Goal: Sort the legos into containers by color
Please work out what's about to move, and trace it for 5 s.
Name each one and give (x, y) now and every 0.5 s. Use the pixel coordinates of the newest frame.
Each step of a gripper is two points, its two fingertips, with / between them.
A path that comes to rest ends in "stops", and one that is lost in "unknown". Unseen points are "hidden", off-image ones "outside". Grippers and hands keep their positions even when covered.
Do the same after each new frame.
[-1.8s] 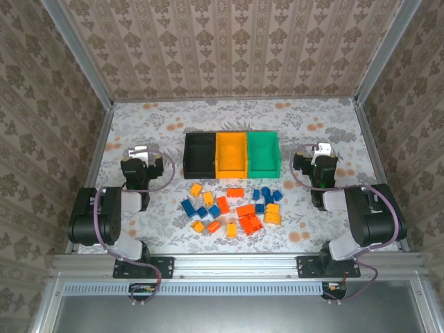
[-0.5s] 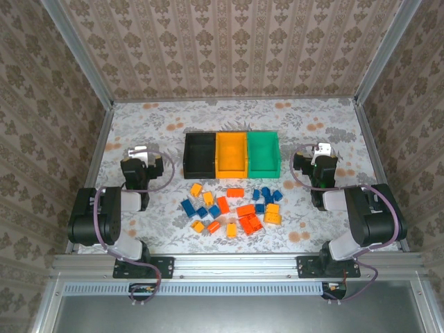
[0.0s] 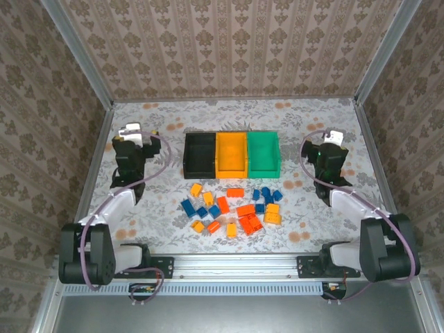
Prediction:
long red-orange brick: (235, 192) (235, 192) (235, 192) (235, 192) hidden hidden hidden hidden (259, 153) hidden hidden
robot's left gripper: (125, 135)/(151, 132) (121, 141)/(136, 127) (140, 132)/(154, 119) (125, 143)/(137, 128) (130, 148)/(143, 133) (131, 150)/(143, 134) (148, 152)/(164, 139) (162, 161)/(181, 151) (168, 175)/(188, 168) (190, 184)/(207, 187) (185, 186)/(200, 189)
robot's right gripper: (310, 141)/(335, 147) (305, 150)/(325, 164) (251, 181)/(274, 181) (225, 186)/(250, 185) (226, 188)/(249, 188) (227, 192)/(245, 192) (229, 186)/(244, 186) (257, 153)/(273, 156) (252, 143)/(272, 147) (254, 153)/(275, 157) (258, 155)/(279, 159)

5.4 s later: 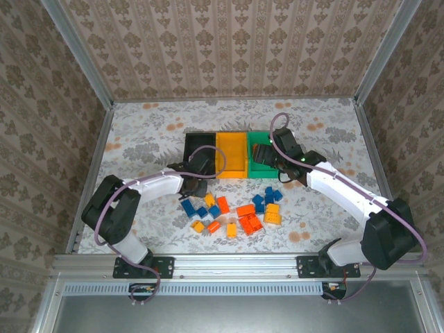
small blue brick: (269, 191) (269, 191) (269, 191) (269, 191) (269, 191) hidden hidden hidden hidden hidden (228, 147)
robot's left gripper: (191, 188)/(201, 190) (194, 170)/(202, 171) (191, 151)/(204, 151) (192, 138)/(217, 138) (184, 169)/(208, 169) (182, 172)/(206, 171) (180, 173)/(204, 172) (173, 178)/(197, 176) (167, 189)/(191, 185) (171, 205)/(191, 201) (176, 209)/(191, 206)
robot's right gripper: (260, 152)/(281, 157) (263, 154)/(284, 160) (271, 163)/(292, 169) (272, 183)/(293, 189) (265, 183)/(279, 184) (264, 190)/(274, 190) (267, 189)/(273, 189) (237, 161)/(243, 160) (224, 154)/(234, 153) (231, 155)/(247, 154) (241, 161)/(257, 160)

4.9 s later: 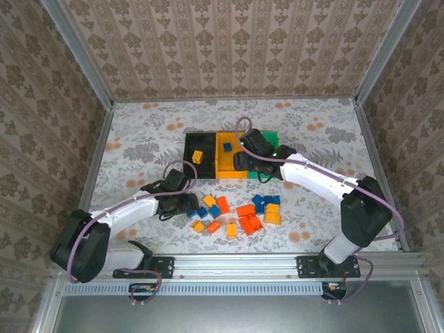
long blue brick: (188, 207) (202, 186) (216, 164) (229, 152) (237, 153) (239, 155) (239, 155) (239, 155) hidden (239, 155) hidden
small blue brick: (276, 200) (276, 200) (276, 200) (276, 200) (276, 200) (276, 200) hidden hidden hidden (225, 157) (226, 154)
robot's left gripper: (176, 209)/(193, 205) (179, 208)/(187, 206) (208, 158)/(215, 157) (228, 147)/(235, 147) (229, 148)/(243, 148) (223, 143)/(246, 144) (205, 168)/(229, 169) (196, 173)/(219, 172) (179, 184)/(203, 182) (177, 190)/(198, 188) (192, 198)/(213, 199)
robot's right gripper: (239, 161)/(255, 160) (244, 159)/(260, 158) (262, 162)/(278, 164) (275, 171)/(292, 174) (276, 181)/(294, 186) (273, 193)/(288, 196) (278, 200)/(287, 201) (282, 196)/(290, 198) (243, 161)/(251, 161) (222, 151)/(238, 150) (233, 156)/(251, 156)

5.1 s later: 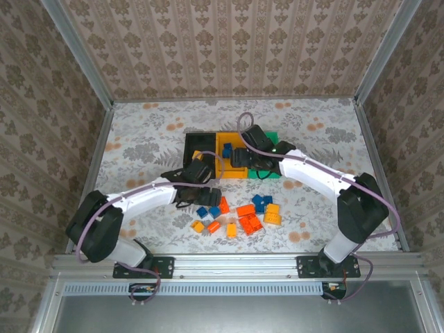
long red-orange brick: (223, 205) (226, 206) (229, 207) stops
robot's left gripper: (194, 196)/(215, 199) (200, 199)/(215, 203) (198, 191)/(210, 194) (193, 149)/(204, 149) (194, 148)/(215, 148) (196, 152)/(221, 155) (186, 177)/(210, 178) (184, 176)/(209, 177) (181, 176)/(205, 175) (166, 189)/(190, 186) (166, 196)/(190, 193)
robot's right gripper: (236, 159)/(254, 159) (244, 157)/(262, 159) (244, 156)/(263, 158) (252, 160)/(270, 163) (259, 167)/(278, 169) (264, 189)/(281, 191) (267, 206)/(283, 208) (270, 207)/(284, 209) (274, 205)/(284, 207) (221, 164)/(230, 164) (192, 149)/(204, 148)

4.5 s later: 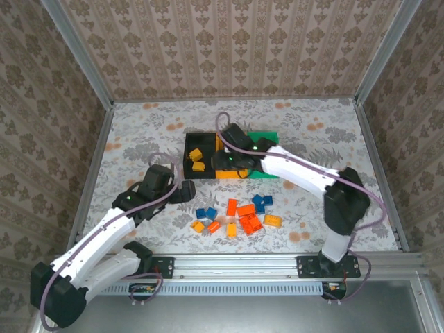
small blue brick: (212, 213) (212, 213) (212, 213) hidden hidden hidden hidden (230, 163) (228, 166) stops
robot's left gripper: (166, 190)/(190, 187) (166, 196)/(190, 194) (177, 200)/(199, 199) (202, 206)/(219, 213) (208, 209)/(218, 214) (215, 194)/(222, 197) (226, 150)/(233, 152) (228, 146)/(246, 150) (214, 151)/(239, 158) (192, 176)/(216, 179) (187, 178)/(211, 180)
robot's right gripper: (218, 163)/(227, 162) (191, 149)/(204, 147) (199, 150)/(216, 148) (234, 160)/(252, 161) (240, 156)/(258, 158) (248, 155)/(266, 159) (263, 158)/(281, 163) (267, 173)/(286, 178) (263, 193)/(279, 195) (266, 198)/(278, 199) (276, 194)/(290, 196)

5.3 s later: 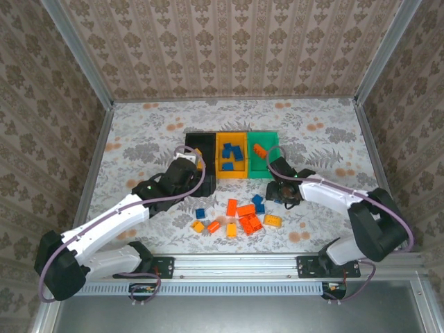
small blue brick: (277, 199) hidden hidden (237, 166) stops
small yellow brick: (198, 226) (198, 226) (198, 226) (198, 226) (198, 226) hidden hidden hidden hidden (206, 154) (206, 154)
robot's left gripper: (186, 178)/(210, 180) (180, 180)/(205, 181) (174, 187)/(199, 186) (173, 196)/(197, 195) (184, 212)/(205, 216) (189, 223)/(205, 229) (192, 224)/(201, 227) (185, 170)/(194, 170) (196, 150)/(206, 150) (196, 138)/(219, 137) (195, 164)/(219, 167)
robot's right gripper: (272, 195)/(288, 197) (276, 196)/(284, 197) (235, 157)/(242, 157) (225, 152)/(239, 151) (231, 156)/(249, 155) (242, 159)/(260, 159) (244, 158)/(262, 159) (250, 158)/(268, 160) (255, 159)/(273, 161) (257, 164)/(276, 166) (254, 191)/(270, 192)

